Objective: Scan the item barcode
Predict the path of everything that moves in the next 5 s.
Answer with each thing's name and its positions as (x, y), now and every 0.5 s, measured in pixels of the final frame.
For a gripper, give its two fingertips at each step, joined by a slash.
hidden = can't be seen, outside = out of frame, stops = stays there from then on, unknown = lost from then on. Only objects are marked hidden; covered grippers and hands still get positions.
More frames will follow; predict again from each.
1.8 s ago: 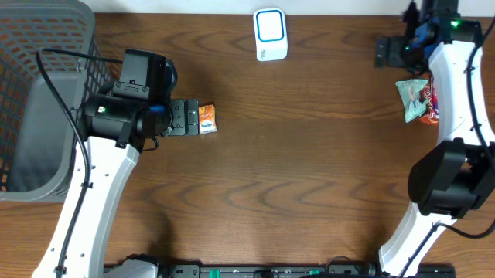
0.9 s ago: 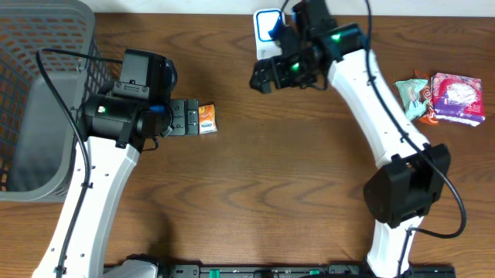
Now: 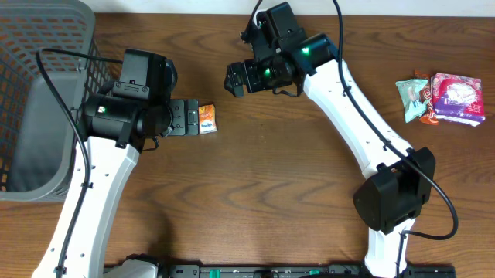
small orange packet: (207, 119) (207, 119) (207, 119) (207, 119) (207, 119) (207, 120) (212, 124) (244, 120) (259, 136) (267, 143) (268, 144)
robot's right gripper: (227, 85)/(260, 78) (217, 84)/(246, 83) (203, 112)/(223, 112) (204, 119)/(219, 120) (204, 119)/(217, 121) (201, 124)/(209, 124) (207, 129)/(207, 129) (245, 123)/(245, 123) (262, 139)/(262, 139) (270, 145)/(270, 145) (271, 146)/(272, 145)

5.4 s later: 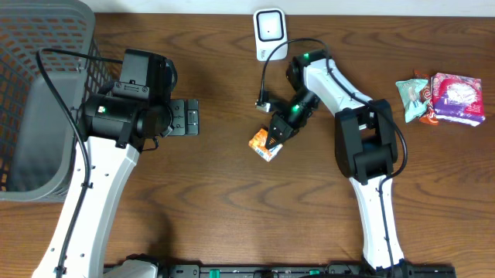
small orange packet: (265, 144) (260, 148) (260, 148) (261, 147) (262, 146) (267, 133) hidden (278, 2) hidden hidden hidden
robot's right gripper: (268, 147)/(268, 147) (263, 149)/(263, 149) (263, 149)/(263, 149) (263, 149)/(263, 149) (263, 149)/(263, 149) (270, 135)/(270, 135) (297, 64)/(297, 64) (286, 18)/(286, 18) (283, 33)/(283, 33) (308, 43)/(309, 43) (383, 59)/(384, 59)

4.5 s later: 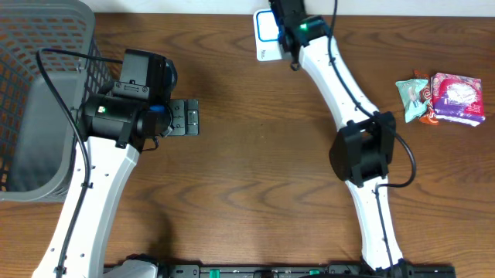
robot's right gripper: (308, 43)/(309, 43) (383, 59)/(384, 59) (425, 82)/(425, 82) (418, 90)/(457, 93) (426, 67)/(468, 78) (409, 65)/(459, 78) (384, 96)/(439, 103) (384, 151)/(437, 157) (384, 158)/(433, 166) (381, 160)/(430, 168) (379, 172)/(428, 179)

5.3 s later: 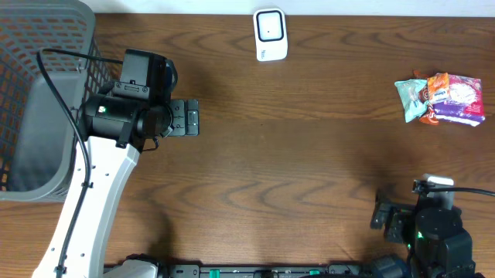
robot's right gripper: (378, 189)/(427, 195) (378, 191)/(427, 198) (384, 192)/(433, 200) (407, 193)/(456, 211) (378, 181)/(429, 179) (356, 169)/(399, 163) (355, 159)/(397, 155) (350, 159)/(390, 155) (356, 157)/(396, 157) stops

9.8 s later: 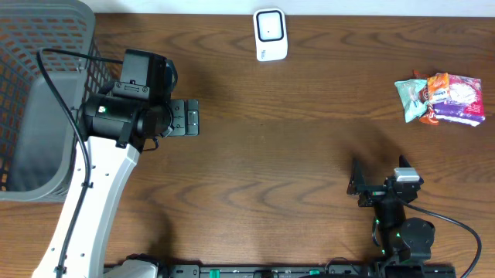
robot's left gripper: (152, 115)/(194, 117) (152, 115)/(194, 117) (152, 115)/(194, 117) (152, 115)/(194, 117) (152, 115)/(194, 117) (152, 115)/(194, 117) (141, 123)/(186, 125) (151, 153)/(192, 158) (157, 170)/(195, 179) (156, 168)/(194, 179) (139, 157)/(181, 165)

